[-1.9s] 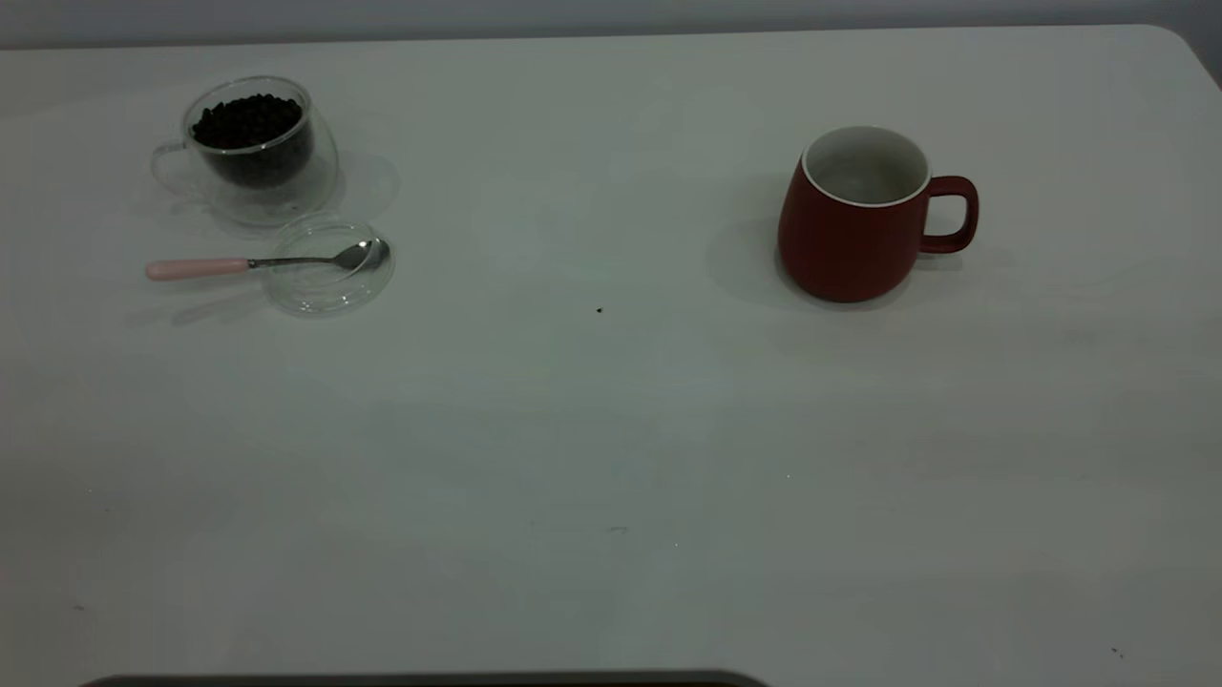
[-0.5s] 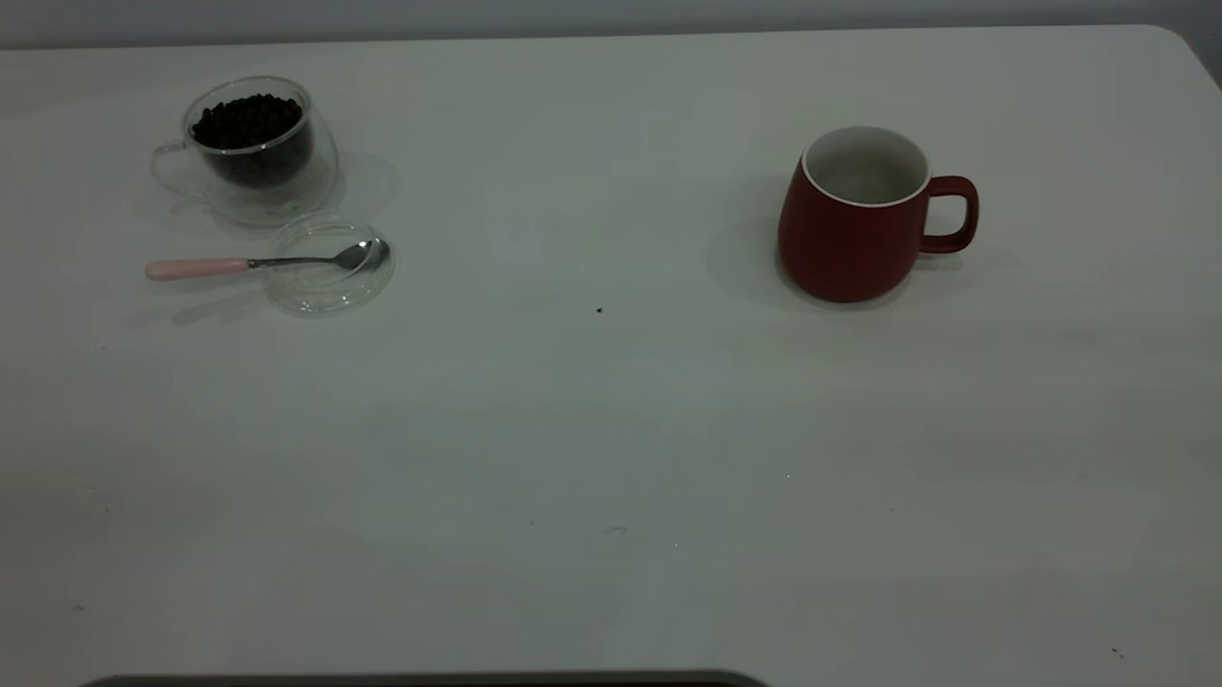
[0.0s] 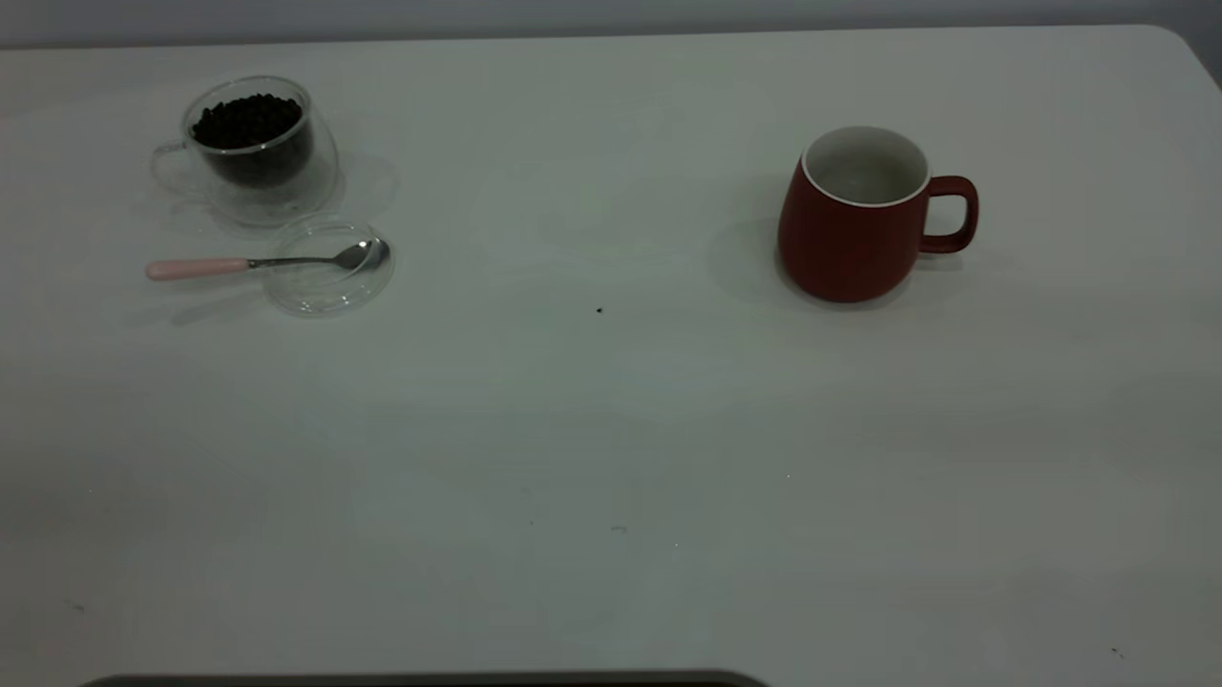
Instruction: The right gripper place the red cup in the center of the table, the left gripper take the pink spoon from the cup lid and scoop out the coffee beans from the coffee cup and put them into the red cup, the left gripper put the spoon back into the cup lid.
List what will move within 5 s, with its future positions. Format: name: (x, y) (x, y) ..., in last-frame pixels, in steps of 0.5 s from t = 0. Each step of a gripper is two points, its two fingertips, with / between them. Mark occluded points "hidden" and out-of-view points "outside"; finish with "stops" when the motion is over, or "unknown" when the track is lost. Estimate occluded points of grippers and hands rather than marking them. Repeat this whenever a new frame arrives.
red cup: (865, 214) (865, 214) (865, 214) (865, 214) (733, 203) (593, 207) (578, 210) stops
robot's right gripper: outside outside (1033, 151)/(1051, 97) (973, 207)/(975, 150) (797, 232)/(803, 179) (631, 223)/(640, 167) (717, 132)/(760, 125) outside outside outside outside

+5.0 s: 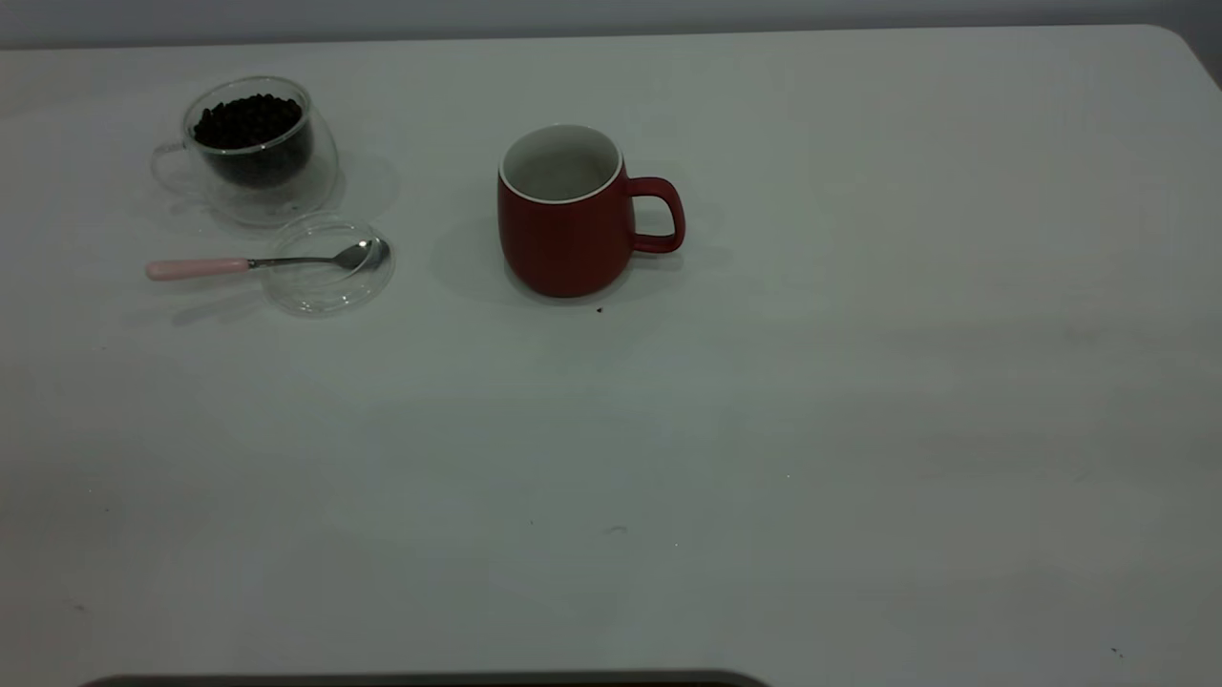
robot's left gripper: outside outside outside outside outside outside (5, 277)/(27, 234) (86, 301)/(114, 246) (163, 307)/(187, 258) (189, 320)/(212, 270) (198, 296)/(208, 267)

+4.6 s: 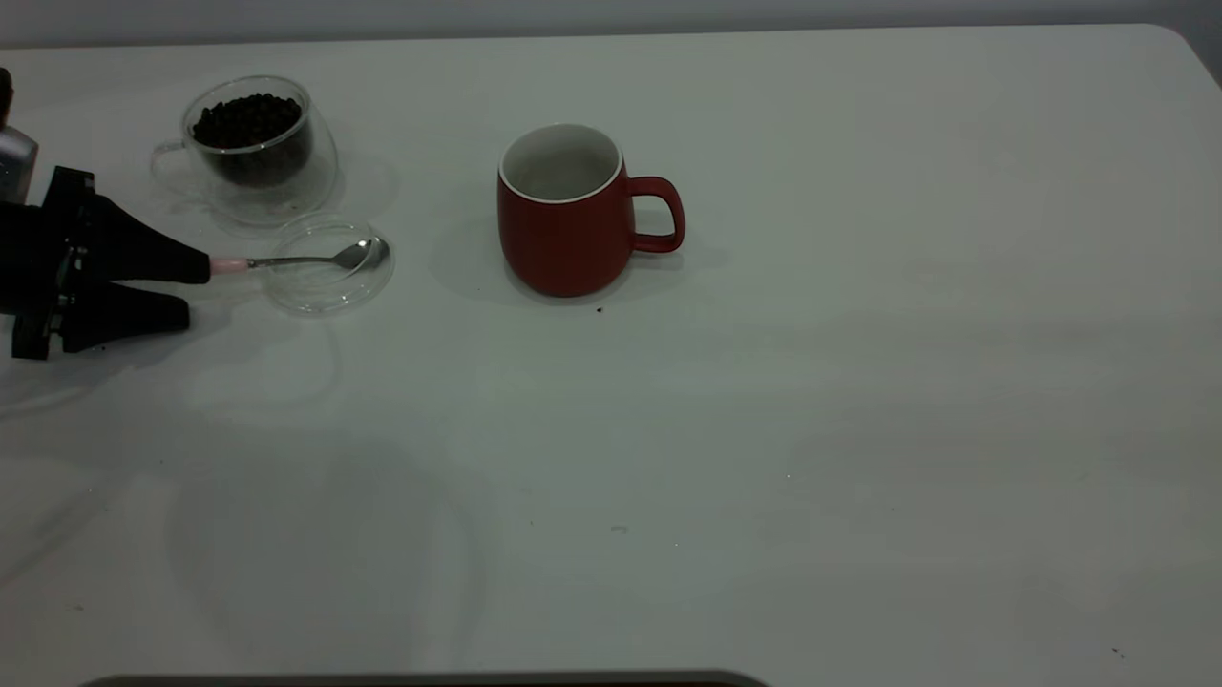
pink-handled spoon: (265, 261) (262, 253) (259, 244) (232, 212) (180, 137) (132, 75) (118, 109) (136, 123) (170, 132) (169, 135) (137, 130)
robot's left gripper: (190, 317)/(210, 272) (199, 294)/(208, 268) (201, 270)/(205, 257) (155, 255)/(157, 241) (88, 130)/(86, 115) (49, 95)/(50, 81) (41, 118)/(45, 106) (54, 134)/(57, 122) (111, 142)/(115, 131) (108, 145)/(112, 132) (66, 141)/(68, 127)

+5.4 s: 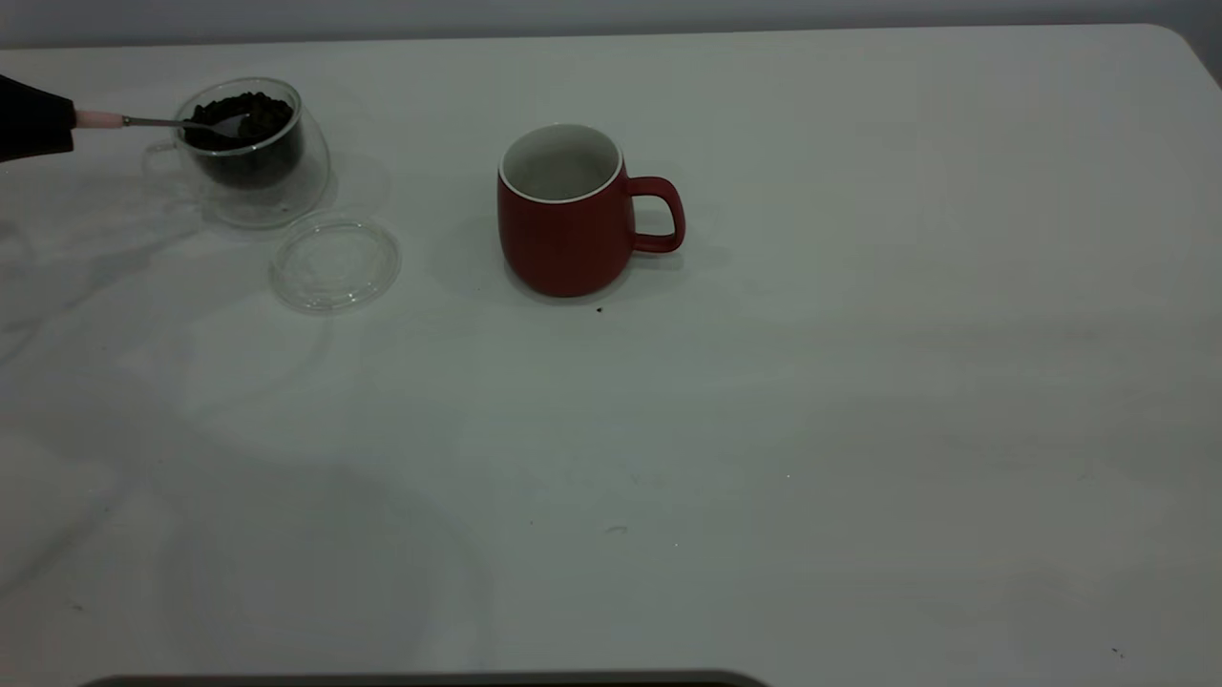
pink-handled spoon: (143, 122) (157, 95) (202, 61) (362, 74) (433, 113) (441, 115) (308, 125) (176, 135) (206, 206) (239, 261) (254, 261)
robot's left gripper: (69, 135)/(71, 120) (74, 115)/(73, 99) (127, 81)/(126, 64) (296, 87)/(296, 71) (366, 115)/(370, 103) (379, 114)/(382, 111) (324, 39)/(325, 33) (57, 89)/(58, 76) (130, 225)/(133, 212) (173, 288)/(175, 275) (176, 296)/(180, 263)

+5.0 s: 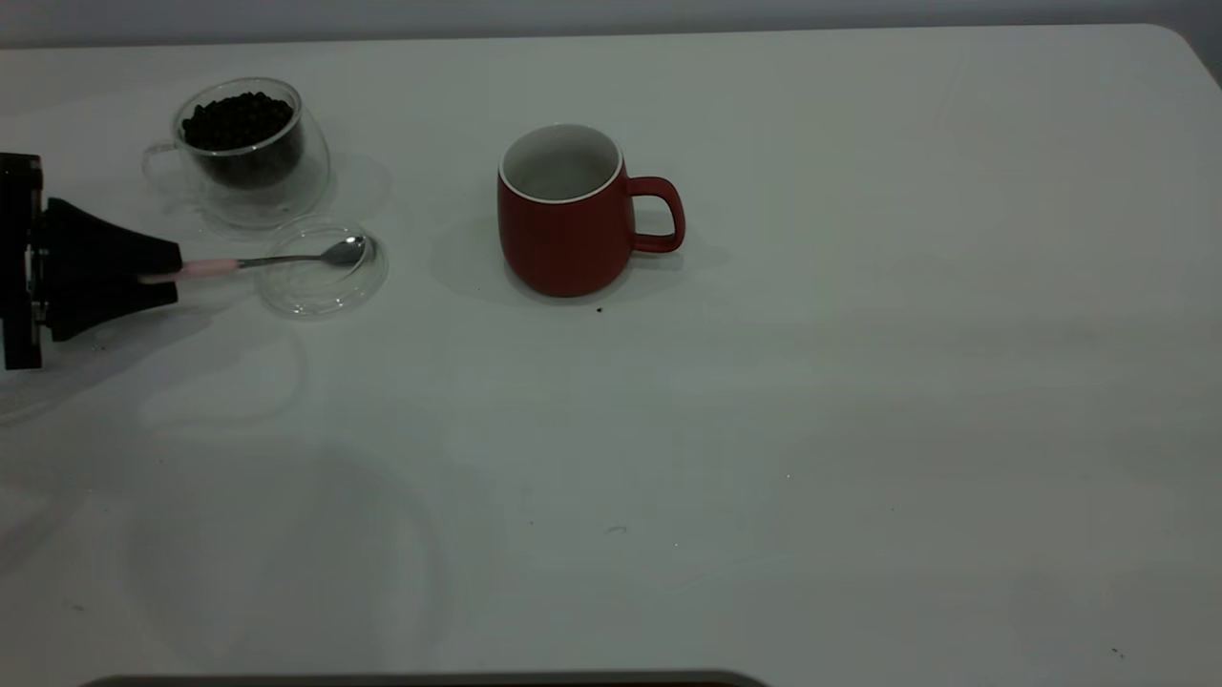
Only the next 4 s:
robot's left gripper: (176, 296)/(180, 263) (77, 228)/(68, 160) outside outside outside outside outside outside outside

